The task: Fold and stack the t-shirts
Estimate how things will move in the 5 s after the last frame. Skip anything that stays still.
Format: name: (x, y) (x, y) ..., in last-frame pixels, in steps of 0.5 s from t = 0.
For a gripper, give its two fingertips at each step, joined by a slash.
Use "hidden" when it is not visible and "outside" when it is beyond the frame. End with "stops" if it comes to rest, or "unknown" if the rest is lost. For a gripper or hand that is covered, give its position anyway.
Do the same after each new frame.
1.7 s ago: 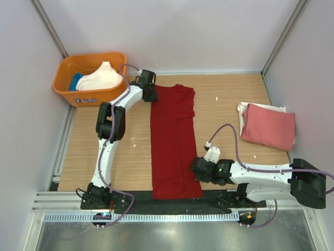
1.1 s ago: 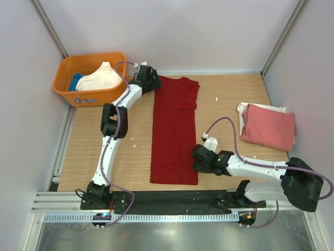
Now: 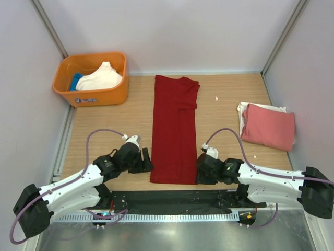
dark red t-shirt: (175, 130) (175, 130) (175, 130) (175, 128) (176, 117) (175, 110) stops
robot's left gripper: (143, 168)/(154, 167) (150, 178)/(159, 177) (155, 180)/(156, 180) (155, 178)/(156, 178) (162, 137)/(162, 137) (159, 117)/(159, 116) (160, 112)/(160, 112) (150, 113)/(161, 109) (149, 139)/(159, 136) (151, 142)/(159, 140) (152, 141)/(158, 140)
robot's right gripper: (196, 181)/(202, 182) (195, 183)/(200, 183) (195, 182)/(195, 182) (197, 176)/(197, 176) (199, 137)/(199, 137) (196, 115)/(196, 115) (194, 109)/(194, 109) (194, 110)/(204, 112) (194, 134)/(201, 135) (194, 140)/(198, 141) (195, 140)/(195, 141)

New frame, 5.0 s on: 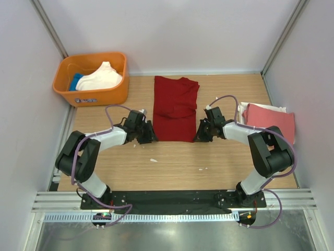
dark red t-shirt: (175, 109) (175, 109) (175, 111) (176, 122) (176, 130) (176, 130) (177, 128) (176, 126) (176, 123) stops
robot's left gripper: (152, 141)/(157, 140) (156, 139)/(157, 139) (155, 129)/(155, 129) (157, 155)/(157, 155) (159, 163)/(159, 163) (159, 152)/(159, 152) (155, 136)/(156, 136) (154, 124)/(155, 124) (154, 113)/(155, 113) (144, 113)/(156, 108) (147, 126)/(159, 121)
robot's right gripper: (194, 140)/(195, 141) (194, 140)/(194, 140) (196, 130)/(197, 130) (202, 151)/(202, 151) (206, 152)/(206, 152) (208, 139)/(208, 139) (204, 122)/(204, 122) (199, 108)/(199, 108) (194, 100)/(195, 100) (193, 98)/(204, 101) (194, 111)/(205, 115)

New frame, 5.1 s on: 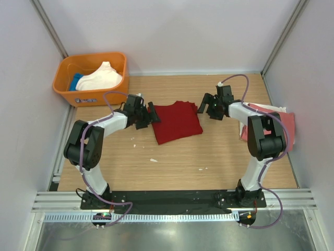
folded pink t-shirt: (269, 127) (269, 127) (269, 127) (269, 127) (269, 127) (268, 127) (267, 128) (248, 128) (244, 128) (240, 127) (239, 127)
folded white t-shirt: (265, 123) (265, 123) (265, 123) (265, 123) (265, 123) (265, 123) (264, 123) (247, 123) (243, 123) (239, 122) (238, 122)
robot's right gripper: (198, 112)/(210, 117) (224, 115)/(241, 117) (235, 121)/(250, 121) (248, 123)/(249, 123) (241, 124)/(250, 123) (236, 121)/(248, 122) (245, 123)/(245, 123) (209, 125)/(216, 124) (189, 116)/(203, 116) (191, 114)/(202, 117) (187, 115)/(195, 116)

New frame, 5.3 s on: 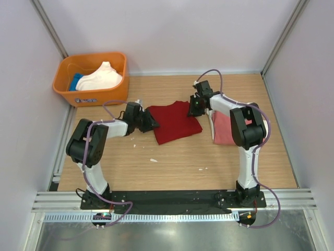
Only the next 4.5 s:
dark red t-shirt: (175, 122) (175, 127) (188, 128) (211, 122) (237, 124) (241, 127) (241, 127) (242, 127) (244, 128) (249, 128)
folded white t-shirt: (238, 122) (238, 122) (238, 122) (238, 122) (238, 122) (238, 122) (238, 122) (238, 122) (241, 123) (246, 124)
robot's left gripper: (155, 128)/(159, 126) (161, 128)/(161, 127) (172, 129)/(172, 129) (198, 122)/(198, 122) (220, 125)/(220, 125) (211, 125)/(226, 126) (182, 116)/(199, 118) (141, 132)/(158, 131) (131, 136)/(148, 133) (128, 134)/(144, 131)
robot's right gripper: (188, 117)/(190, 117) (189, 120)/(189, 120) (196, 119)/(196, 119) (226, 112)/(226, 112) (257, 117)/(257, 117) (256, 113)/(269, 124) (232, 104)/(247, 112) (198, 115)/(213, 118) (196, 122)/(212, 124) (202, 122)/(219, 124)

